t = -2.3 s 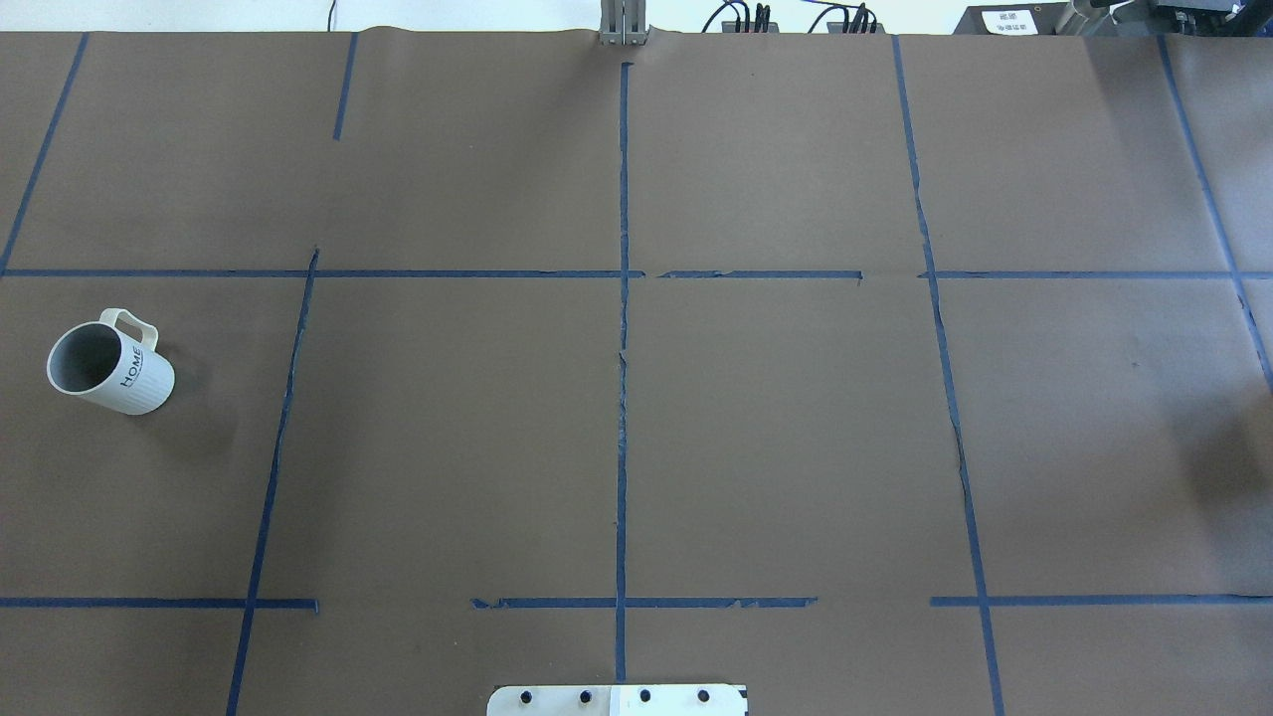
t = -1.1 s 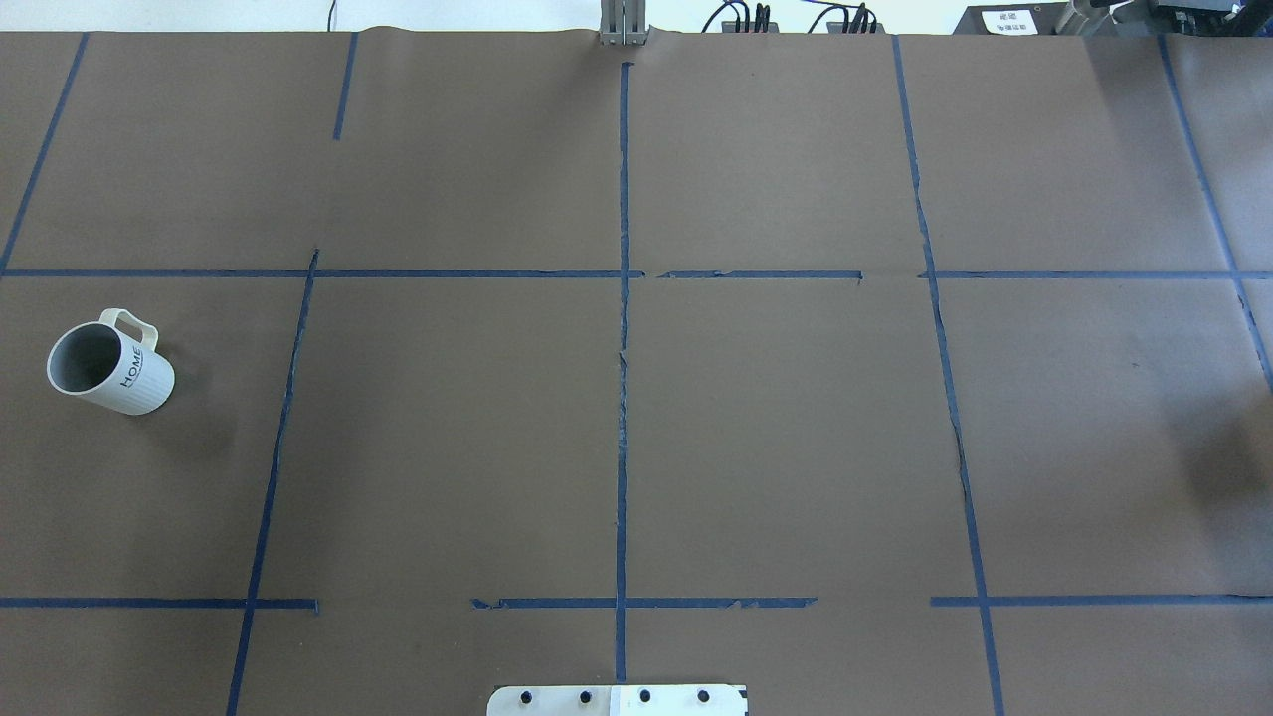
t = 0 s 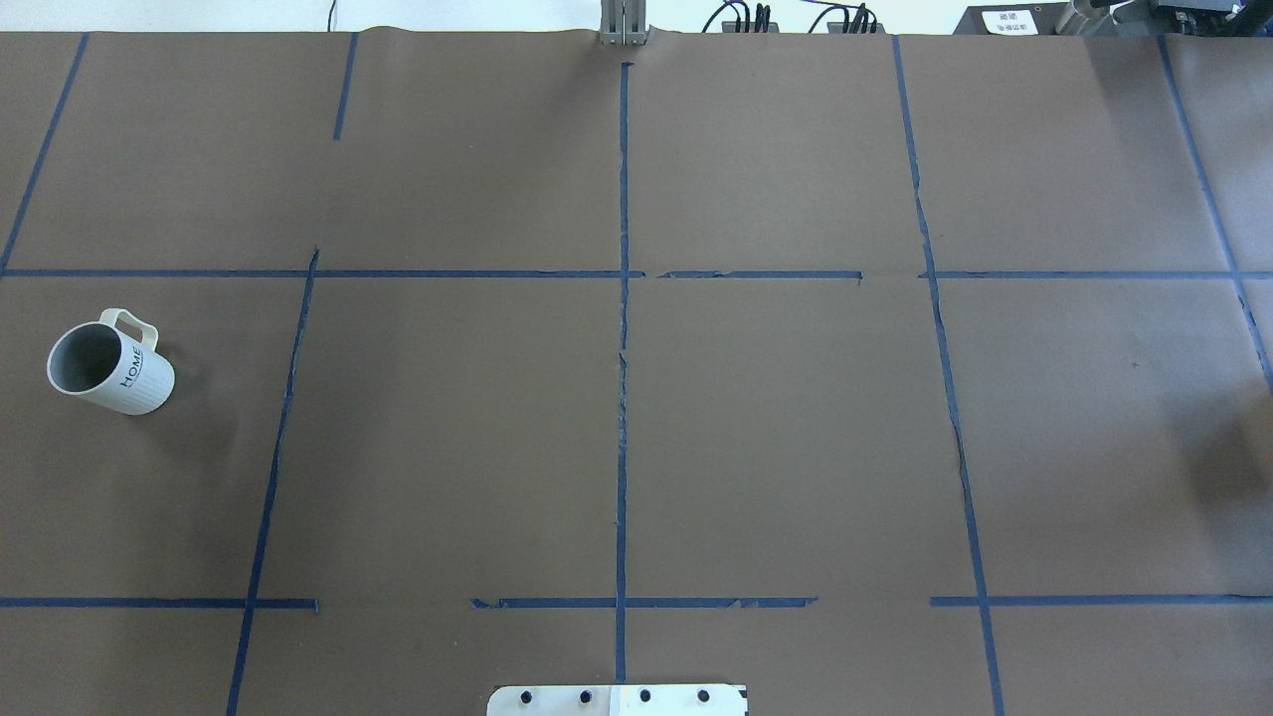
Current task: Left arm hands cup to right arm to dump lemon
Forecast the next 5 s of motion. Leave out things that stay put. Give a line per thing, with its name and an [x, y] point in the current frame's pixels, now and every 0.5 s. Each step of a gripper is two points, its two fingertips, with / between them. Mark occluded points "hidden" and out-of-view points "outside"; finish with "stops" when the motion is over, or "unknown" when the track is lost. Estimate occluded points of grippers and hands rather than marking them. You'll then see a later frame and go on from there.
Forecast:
white mug: [111, 364] [111, 364] [115, 364] [109, 359] [114, 319] [191, 296] [292, 281] [393, 273] [478, 271] [531, 267] [579, 278]
robot's left gripper: outside outside/[70, 360] [39, 363]/[97, 364] [63, 363]/[66, 363] [55, 327]/[58, 327] [105, 290]/[108, 289] [218, 269]/[222, 268] [366, 295]/[369, 293] [435, 280]/[438, 278] [485, 266]/[488, 264] [546, 300]/[549, 298]
robot's right gripper: outside outside outside outside outside outside [1094, 262]/[1133, 214] [918, 265]/[953, 209] [744, 315]/[790, 254] [614, 369]/[672, 308] [603, 375]/[662, 314]

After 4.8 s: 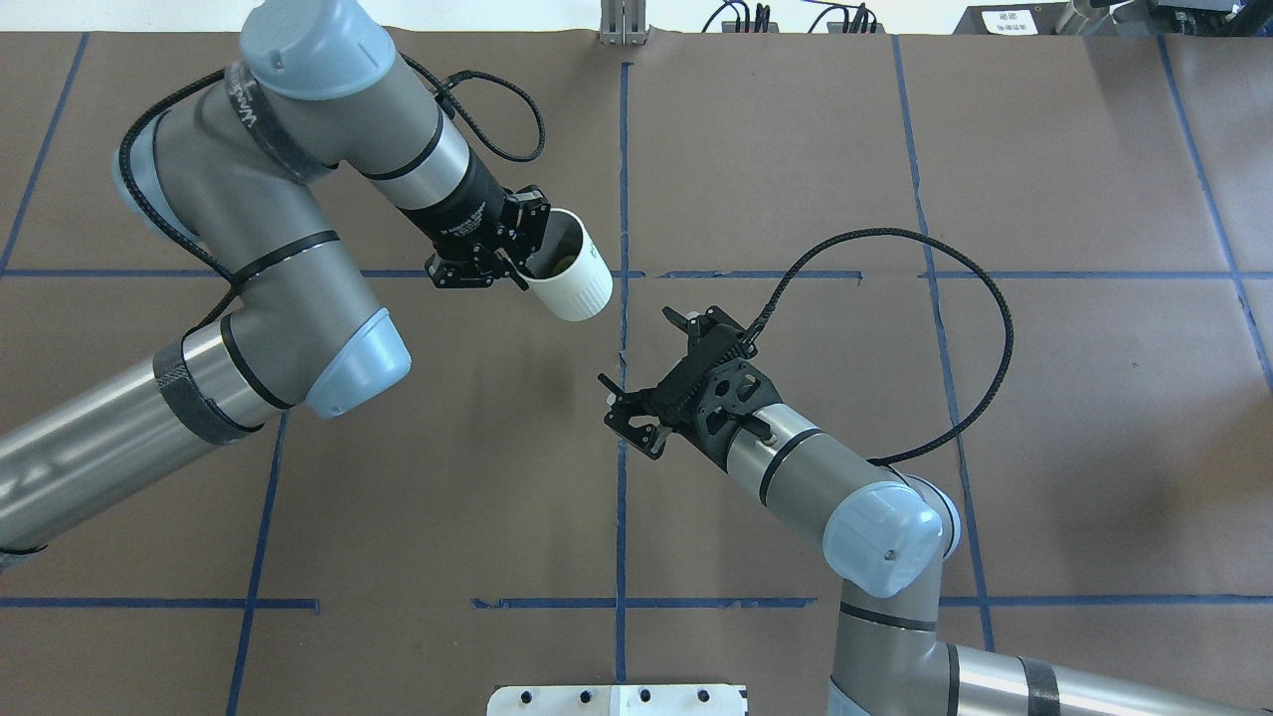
white mug: [565, 264] [604, 302] [627, 326] [639, 339] [640, 340] [645, 336] [675, 320] [805, 275] [1004, 244] [1196, 278] [1265, 326]
yellow lemon: hidden hidden hidden [642, 352] [644, 350] [651, 349] [679, 336] [714, 324] hidden hidden hidden
robot's left gripper: [525, 284]/[528, 282] [567, 323]/[571, 321] [584, 349]/[587, 347] [598, 368]/[601, 366] [593, 378]/[607, 369] [488, 342]/[564, 290] [378, 327]/[459, 303] [253, 323]/[337, 330] [210, 325]/[299, 328] [239, 339]/[327, 343] [245, 339]/[333, 343]
robot's right gripper: [603, 375]/[663, 314] [605, 376]/[664, 315] [608, 376]/[666, 315] [608, 375]/[667, 315] [610, 371]/[663, 317] [615, 373]/[668, 320] [639, 354]/[696, 310] [740, 312]/[802, 281] [944, 272]/[1007, 242] [1145, 320]/[1204, 289] outside

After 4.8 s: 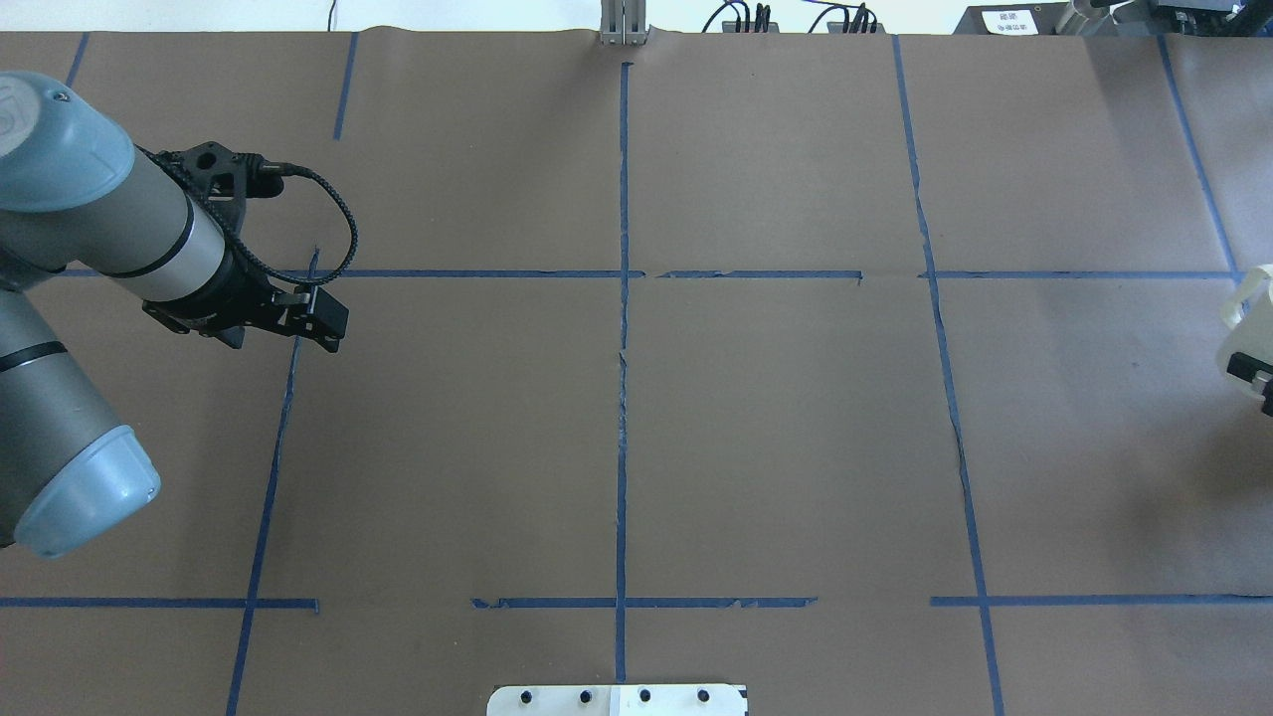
robot's right gripper: [1251, 363]/outside outside outside outside outside outside outside outside outside stops

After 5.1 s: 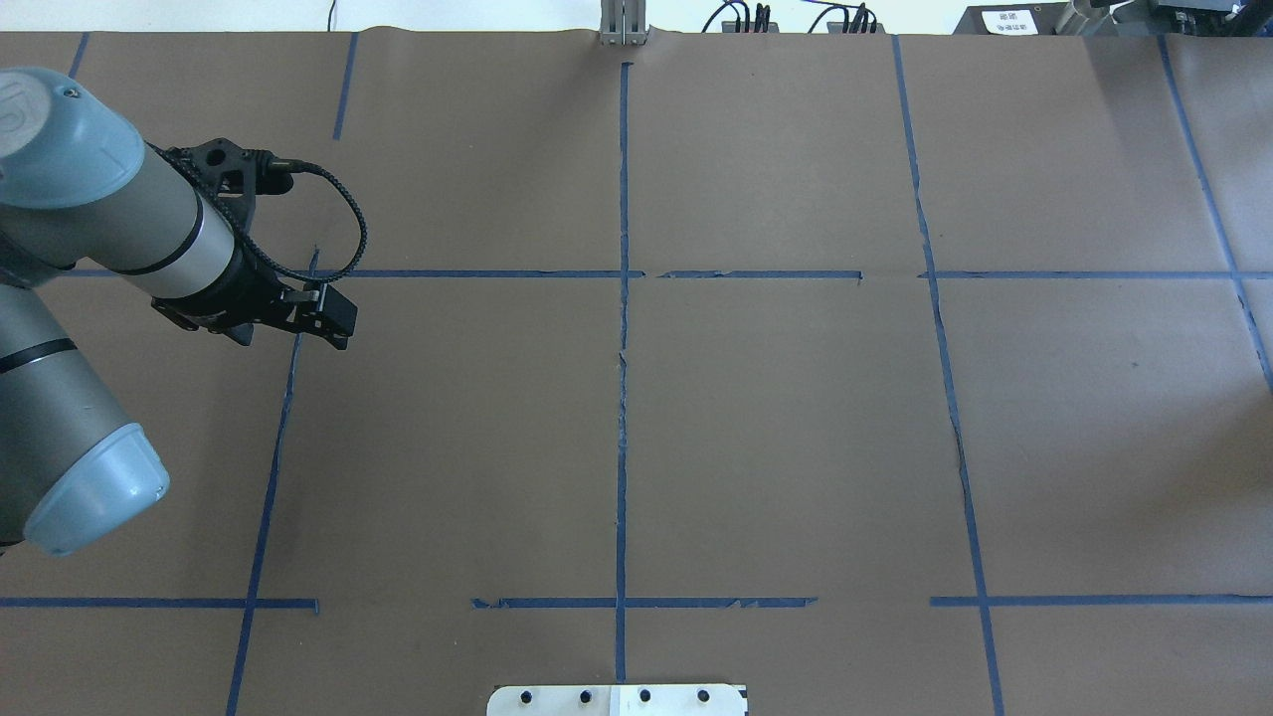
white mug: hidden hidden hidden hidden hidden hidden [1261, 167] [1114, 175] [922, 184] [730, 194] [675, 219]
robot's left gripper: [252, 336]/[340, 340] [252, 336]/[340, 340] [252, 337]/[340, 341] [252, 338]/[340, 342] [252, 337]/[340, 342] [252, 337]/[340, 342] [254, 340]/[341, 344] [282, 348]/[367, 354] [322, 336]/[406, 341] [350, 295]/[436, 287] [393, 266]/[479, 242]
robot's right gripper: outside outside outside outside outside outside [1269, 216]/outside [1075, 154]/[1123, 136] [869, 176]/[922, 138] [699, 231]/[756, 192] [628, 275]/[688, 237]

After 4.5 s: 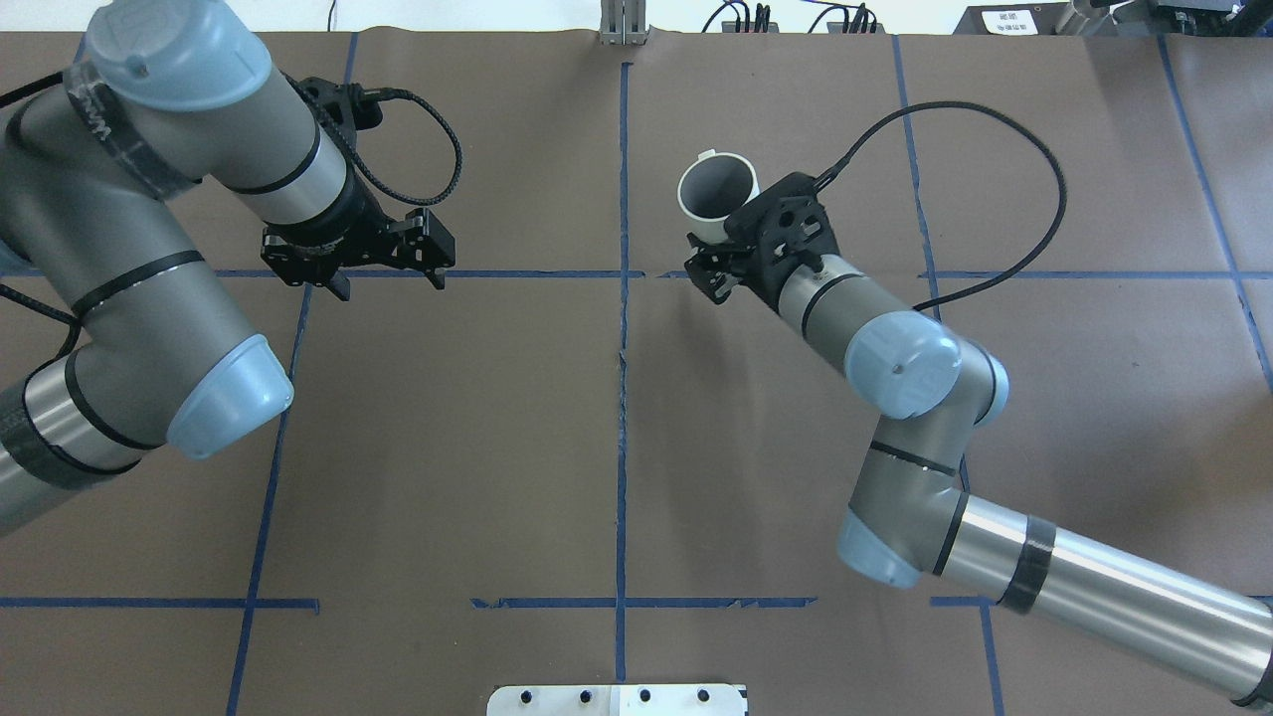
white mug: [718, 195] [672, 220] [627, 246] [609, 259] [601, 268] [599, 272] [599, 274] [596, 277] stops
robot's left gripper: [352, 293]/[438, 283] [396, 264]/[482, 240] [452, 258]/[535, 229] [500, 273]/[575, 246] [520, 283]/[587, 259] [536, 294]/[585, 278] [551, 297]/[576, 288] [550, 298]/[575, 290] [557, 296]/[566, 293] stops
robot's right gripper: [693, 235]/[750, 197] [625, 276]/[685, 238] [596, 287]/[658, 252] [585, 297]/[648, 263] [575, 304]/[638, 269] [572, 305]/[635, 270] [573, 307]/[636, 271] [573, 309]/[634, 271] [573, 312]/[633, 273] [574, 323]/[642, 280] [576, 326]/[644, 283]

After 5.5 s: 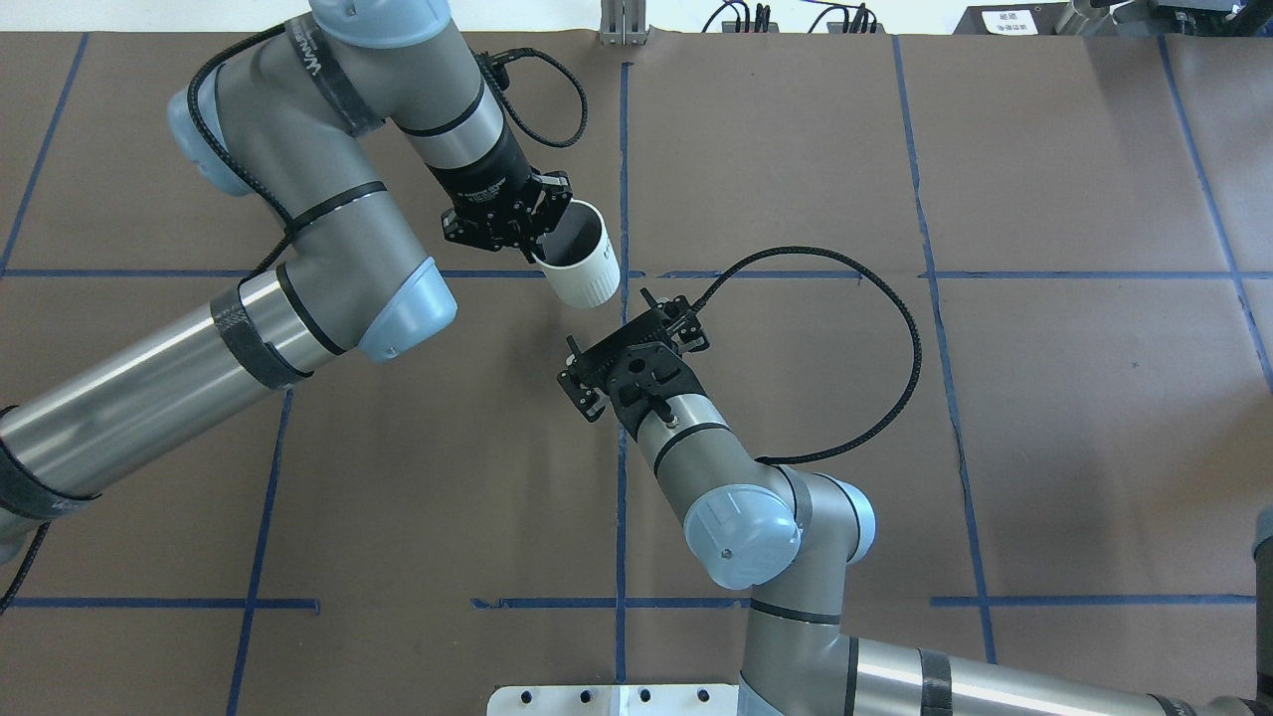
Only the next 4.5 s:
white mug: [575, 253] [506, 225] [355, 226] [165, 283] [100, 326] [81, 337] [88, 348] stops
robot's left gripper: [532, 256]/[535, 255] [420, 219]/[422, 218] [252, 234]/[254, 233] [94, 278]/[97, 278] [40, 321]/[43, 321] [23, 330]/[26, 331] [31, 340]/[36, 340] [13, 338]/[69, 342] outside outside
robot's right gripper: [573, 337]/[640, 294] [571, 321]/[641, 279] [615, 233]/[685, 196] [757, 170]/[824, 139] [949, 167]/[1011, 144] [1059, 181]/[1118, 154] [1123, 186]/[1179, 158] [1182, 202]/[1238, 172] [1271, 225]/outside outside

